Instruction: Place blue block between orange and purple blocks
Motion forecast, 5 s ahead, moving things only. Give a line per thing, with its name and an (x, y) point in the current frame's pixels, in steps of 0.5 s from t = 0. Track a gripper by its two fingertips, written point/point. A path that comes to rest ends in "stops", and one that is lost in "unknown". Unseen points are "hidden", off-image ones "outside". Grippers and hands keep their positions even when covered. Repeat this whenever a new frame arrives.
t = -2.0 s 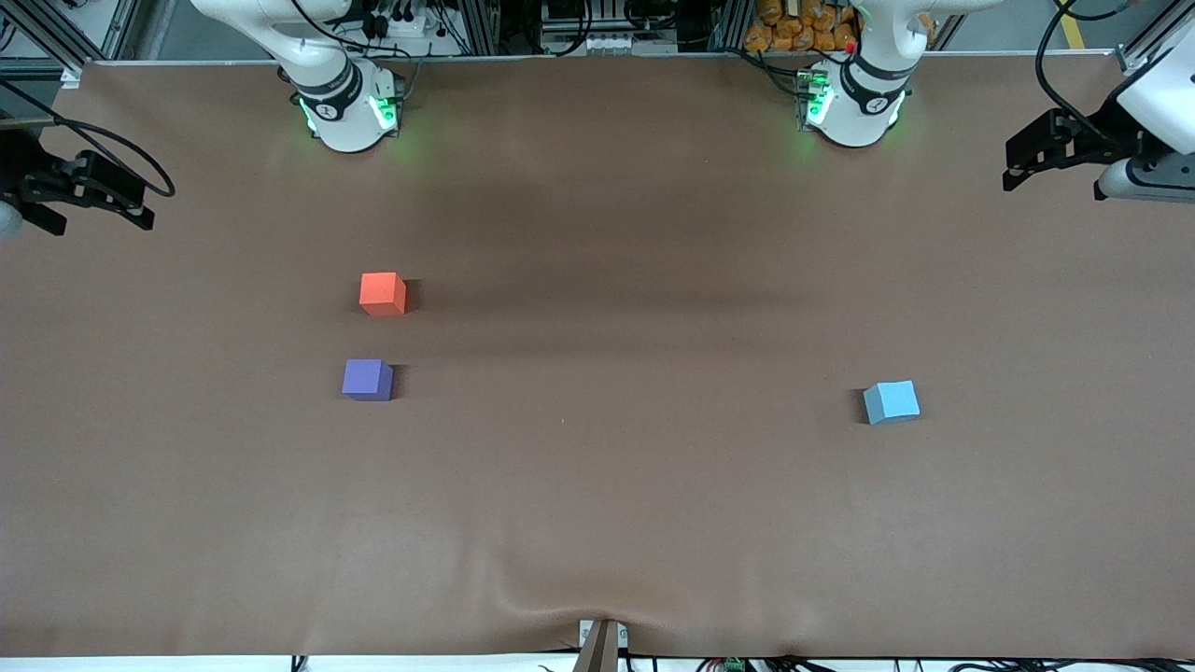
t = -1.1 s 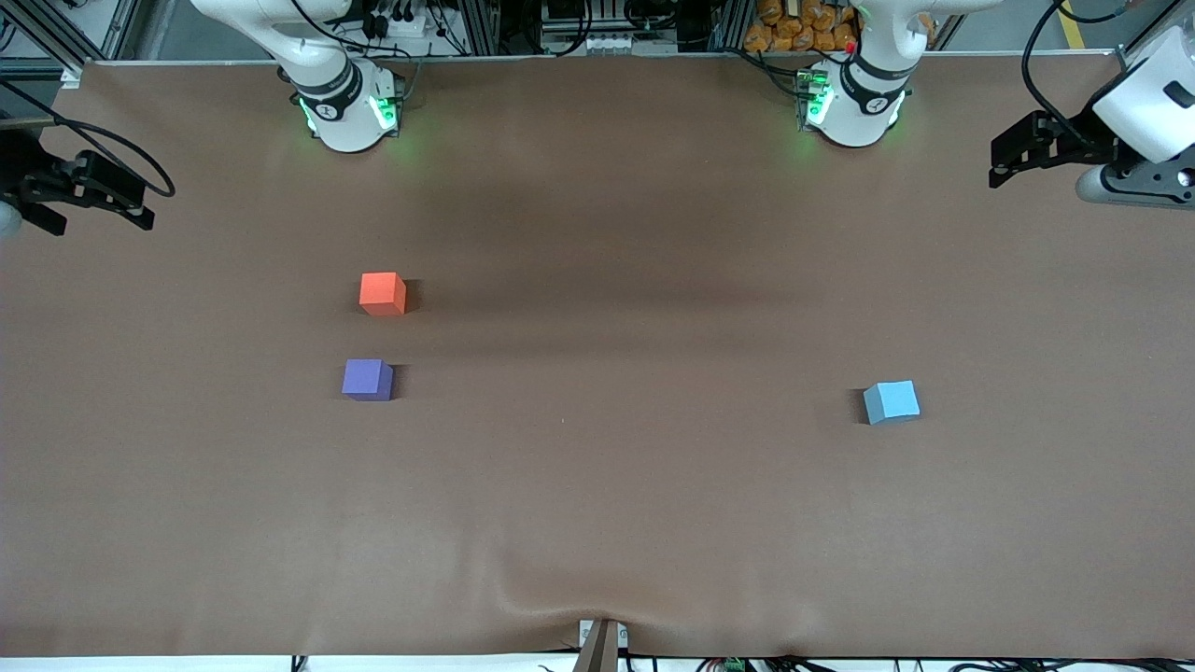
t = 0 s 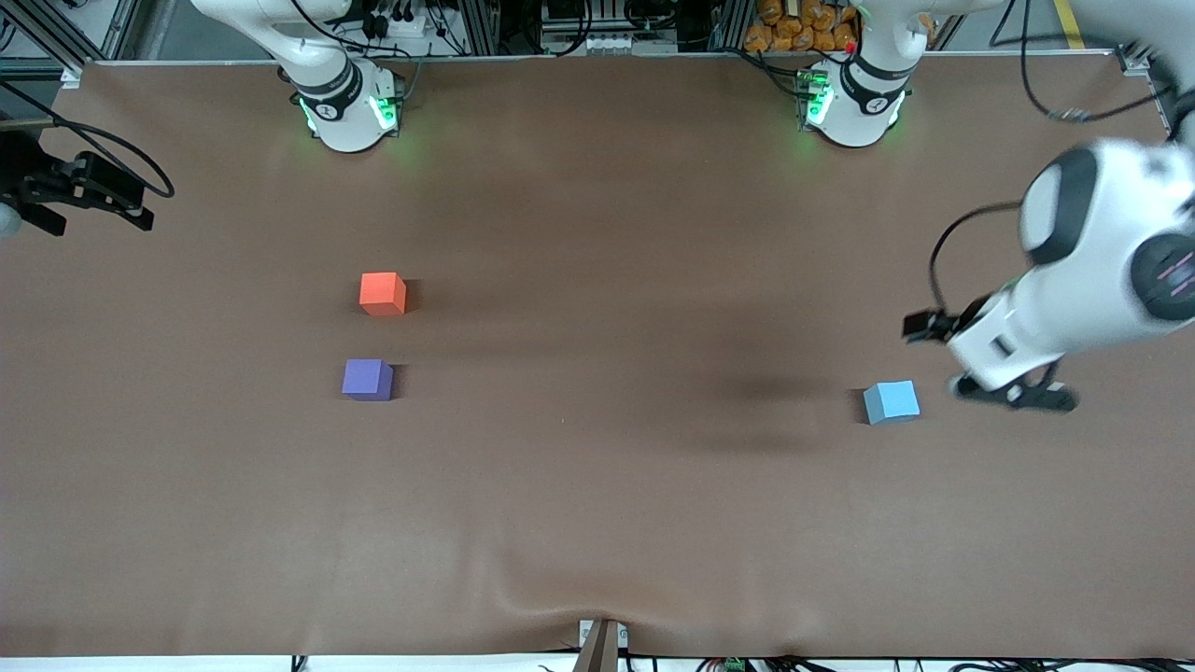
light blue block: (891, 401) (891, 401) (891, 401) (890, 404) (847, 402) (694, 361) hidden hidden (573, 280) stops
robot's left gripper: (913, 336)/(978, 344) (868, 389)/(923, 397) (881, 392)/(931, 394) (870, 388)/(917, 391) (857, 407)/(888, 411) (687, 351)/(716, 360) (566, 265)/(592, 271) (546, 276)/(591, 282) (638, 348)/(698, 352) (809, 391)/(872, 404) (891, 304)/(951, 328)
robot's right gripper: (68, 228)/(149, 223) (67, 228)/(148, 223) (67, 228)/(148, 223) (67, 228)/(148, 223) (72, 229)/(152, 224) (72, 230)/(152, 224) (72, 230)/(152, 224) (73, 231)/(153, 225) (81, 237)/(160, 231) (230, 262)/(297, 245) (409, 277)/(470, 268)

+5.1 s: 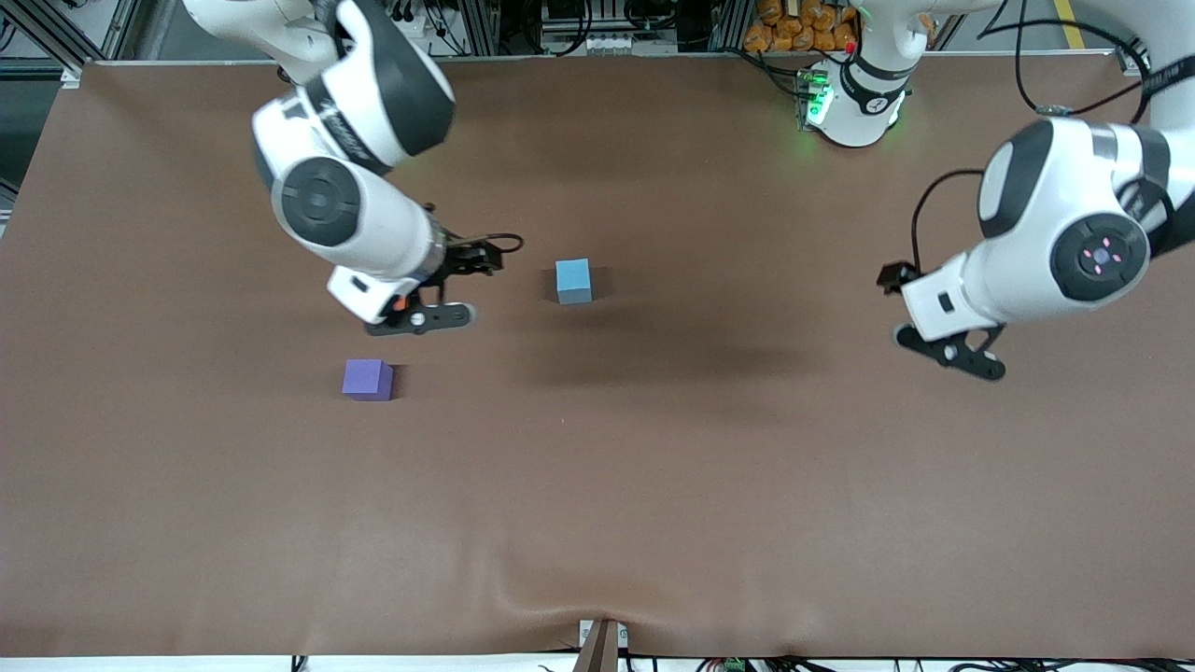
light blue block: (573, 280) (573, 280) (573, 280) (573, 280) (573, 280) (569, 283) (529, 293) (414, 301) (360, 319) (359, 332) (363, 335)
robot's left gripper: (890, 288)/(950, 312) (909, 247)/(978, 257) (954, 247)/(1030, 245) (972, 238)/(1050, 236) (977, 209)/(1058, 208) (989, 201)/(1072, 209) (1008, 182)/(1091, 189) (1014, 182)/(1097, 187) (1003, 213)/(1085, 218) stops
robot's right gripper: (427, 277)/(487, 269) (496, 281)/(550, 276) (536, 265)/(586, 261) (550, 274)/(597, 269) (551, 282)/(589, 278) (559, 282)/(586, 280) (519, 302)/(547, 303) (389, 297)/(418, 298) (338, 320)/(366, 319) (337, 333)/(363, 331) (347, 334)/(372, 333)

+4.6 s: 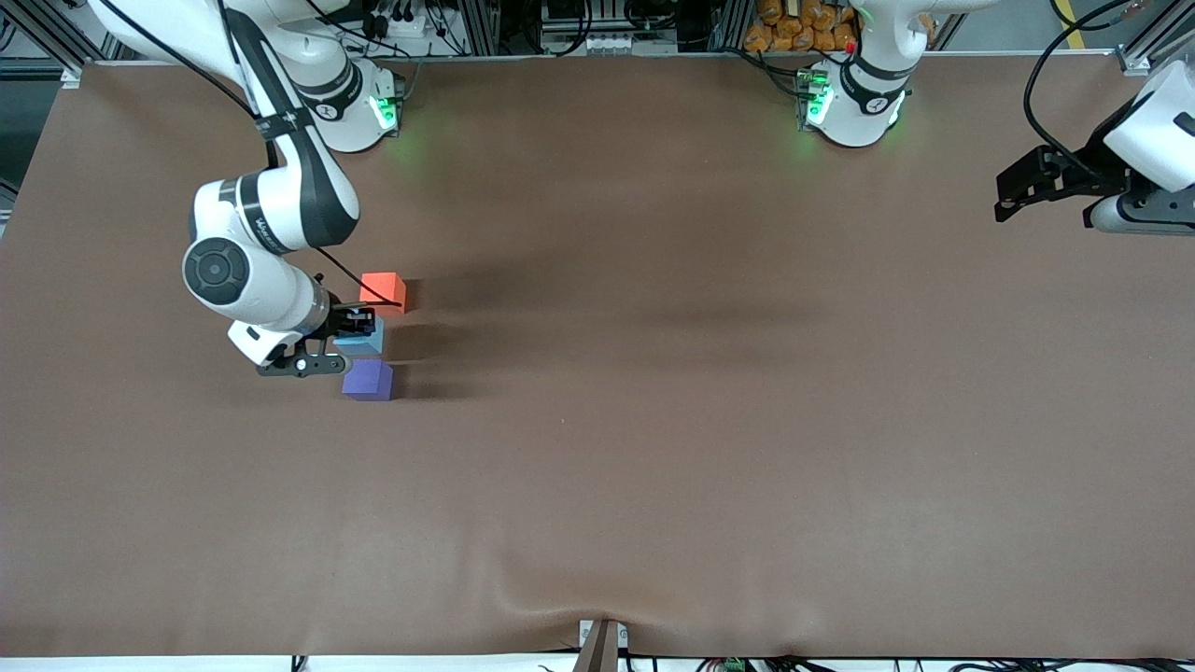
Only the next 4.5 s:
robot's right gripper: (339, 332)/(366, 331) (348, 334)/(373, 332) (352, 337)/(377, 334) (350, 338)/(374, 336) (351, 339)/(376, 337) (336, 331)/(379, 327) (251, 348)/(312, 344) (112, 311)/(185, 313) (8, 230)/(95, 232) (51, 221)/(133, 222)

